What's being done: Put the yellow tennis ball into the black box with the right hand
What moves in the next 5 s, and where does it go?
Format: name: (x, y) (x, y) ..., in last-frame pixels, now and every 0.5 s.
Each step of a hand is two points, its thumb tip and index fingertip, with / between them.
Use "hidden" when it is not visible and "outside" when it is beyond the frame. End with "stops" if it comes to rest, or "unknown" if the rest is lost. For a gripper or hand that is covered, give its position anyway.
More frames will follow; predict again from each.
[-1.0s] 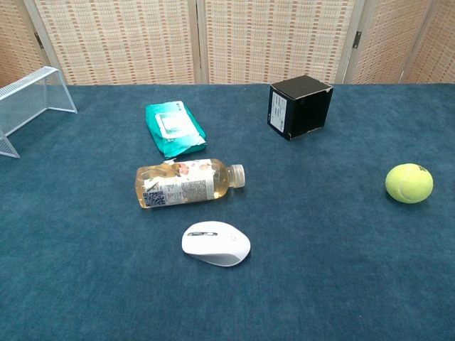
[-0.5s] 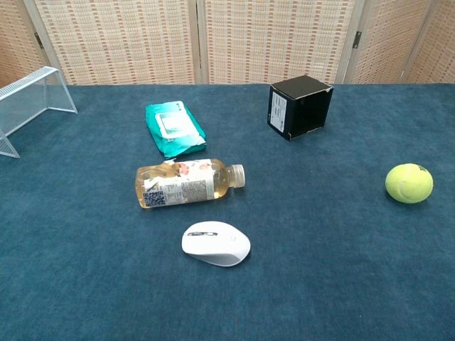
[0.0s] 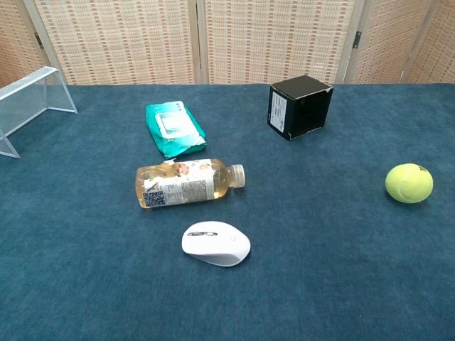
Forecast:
yellow tennis ball: (409, 183) (409, 183) (409, 183) (409, 183) (393, 177) (380, 168) (370, 161) (361, 156) (349, 149) (336, 141) (323, 135)
black and silver robot hand: outside outside (454, 213)/(453, 217) (435, 212)/(431, 217) (409, 200)/(406, 206) (390, 186)/(386, 192) (377, 176)/(374, 181) (370, 172)/(367, 178) (358, 167)/(355, 173) (341, 159)/(339, 165) (330, 151)/(327, 157)

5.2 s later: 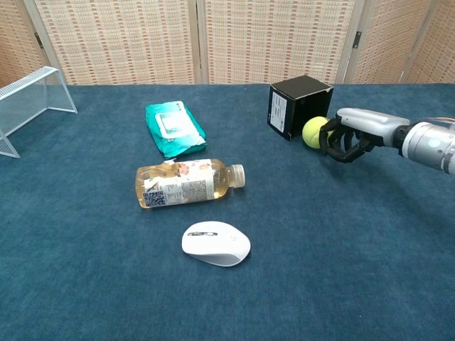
yellow tennis ball: (319, 133) (307, 124) (298, 117) (296, 116) stops
black and silver robot hand: (326, 148)/(324, 154) (326, 153)/(311, 135) (324, 159)/(300, 119) (321, 164)/(298, 115) (321, 164)/(298, 113) (323, 166)/(300, 115) (320, 166)/(297, 115) (316, 163)/(294, 113) (316, 161)/(294, 111) (326, 168)/(302, 120) (347, 173)/(323, 132)

